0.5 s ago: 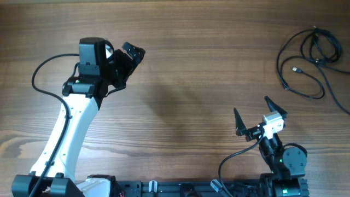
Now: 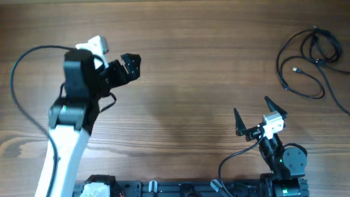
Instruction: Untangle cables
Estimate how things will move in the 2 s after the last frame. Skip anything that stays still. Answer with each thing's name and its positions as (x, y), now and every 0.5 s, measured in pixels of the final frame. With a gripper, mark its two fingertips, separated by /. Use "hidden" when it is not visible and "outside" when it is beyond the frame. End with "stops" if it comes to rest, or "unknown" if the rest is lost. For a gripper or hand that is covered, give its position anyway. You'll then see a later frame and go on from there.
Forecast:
robot's left gripper: (116, 65)/(139, 57) (100, 94)/(128, 98) (101, 98)/(129, 104) (104, 103)/(132, 108) (104, 103)/(132, 108)

